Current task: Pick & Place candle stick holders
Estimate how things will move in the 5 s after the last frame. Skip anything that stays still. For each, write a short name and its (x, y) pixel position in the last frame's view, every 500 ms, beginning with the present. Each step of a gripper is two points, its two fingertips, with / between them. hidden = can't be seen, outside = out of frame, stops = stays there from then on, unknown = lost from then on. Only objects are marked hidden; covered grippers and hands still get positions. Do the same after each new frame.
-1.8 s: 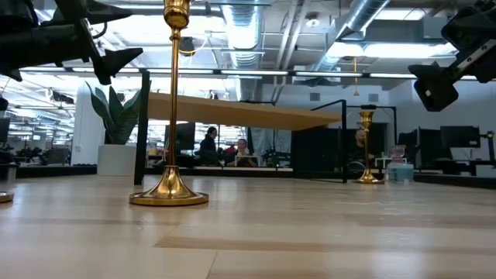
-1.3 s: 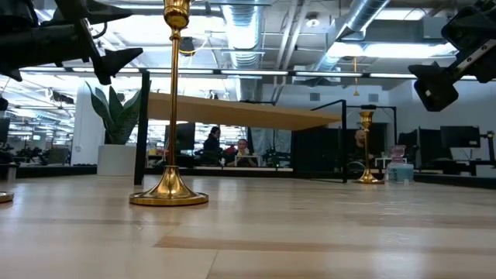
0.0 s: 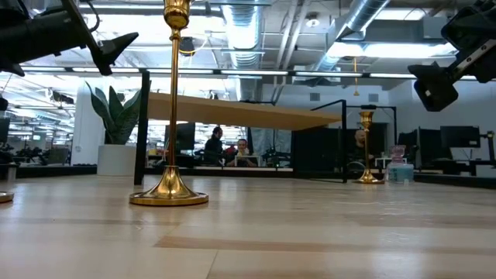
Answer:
robot's left gripper: (141, 34)/outside (142, 34)/outside (137, 19)/outside outside outside outside outside (108, 34)/(103, 2) (44, 48)/(34, 7) (30, 66)/(13, 19) (24, 67)/outside
robot's right gripper: (450, 29)/(410, 69) (450, 29)/(409, 69) outside/(407, 35) outside/(397, 15) (397, 12)/(389, 46) outside/(396, 27) outside/(386, 11) outside/(378, 5) stops

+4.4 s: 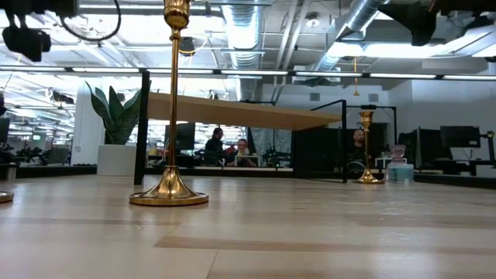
tall brass candlestick holder: (3, 195) (3, 195) (3, 195) (3, 195) (3, 195) (3, 195) (3, 169) (23, 107) (53, 89) hidden hidden
robot's left gripper: (36, 61)/(21, 15) (25, 69)/outside outside (9, 50)/outside (8, 33)/outside (16, 45)/outside (18, 33)/outside (46, 22)/(33, 10) (72, 17)/(70, 15) outside outside

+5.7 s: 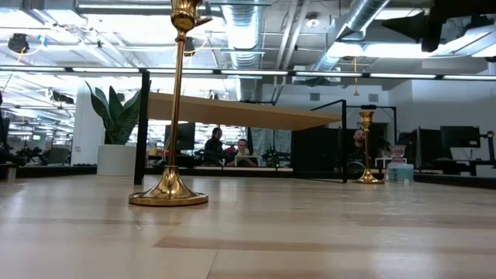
tall brass candlestick holder: (198, 8) (243, 19) (257, 40) (265, 54) (271, 65) (273, 71) (274, 74) (274, 74) (275, 75) stops
robot's left gripper: outside outside (251, 8)/(252, 7) (266, 42)/(266, 42) (273, 48)/(274, 47) (275, 54)/(276, 54) (276, 56)/(276, 56) (276, 57)/(276, 57) (275, 58)/(277, 57) (274, 59)/(277, 56) (270, 62)/(276, 57)

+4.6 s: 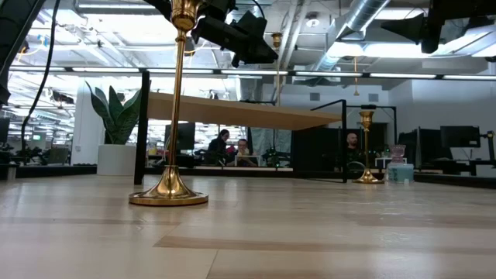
robot's left gripper: (274, 60)/(277, 56) (265, 61)/(272, 56) (222, 7)/outside outside outside outside outside outside outside stops
robot's right gripper: outside/(381, 24) outside/(381, 23) outside/(381, 24) (363, 13)/(369, 37) outside/(350, 0) outside outside outside/(270, 30) (232, 69)/(244, 96) (179, 103)/(193, 128) (164, 87)/(176, 111)

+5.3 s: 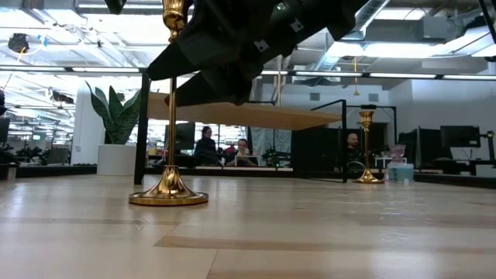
medium brass candlestick holder: (172, 105) (172, 105) (196, 64) (240, 24) (240, 41) (230, 63) (227, 70) (230, 74) stops
robot's right gripper: (154, 72)/(168, 99) (158, 80)/(166, 95) (180, 59)/(180, 59) outside (242, 43)/(242, 43) (223, 70)/(223, 70) (224, 76)/(224, 76) (226, 78)/(226, 78) (227, 79)/(229, 80) (222, 78)/(233, 81) (234, 55)/(247, 59)

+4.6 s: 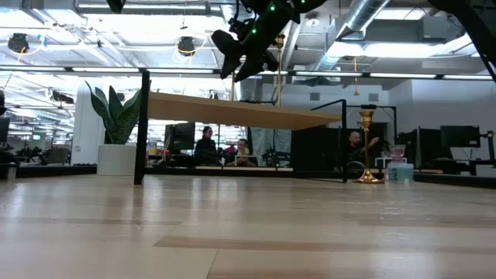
robot's right gripper: (222, 78)/(235, 81) (246, 38)/(257, 43) (355, 14)/(368, 17) (389, 101)/(406, 104) (384, 129)/(405, 132) (371, 128)/(393, 127) (365, 139)/(387, 135) (370, 146)/(392, 146) (372, 144)/(392, 147) (368, 139)/(388, 143) (367, 142)/(385, 145)

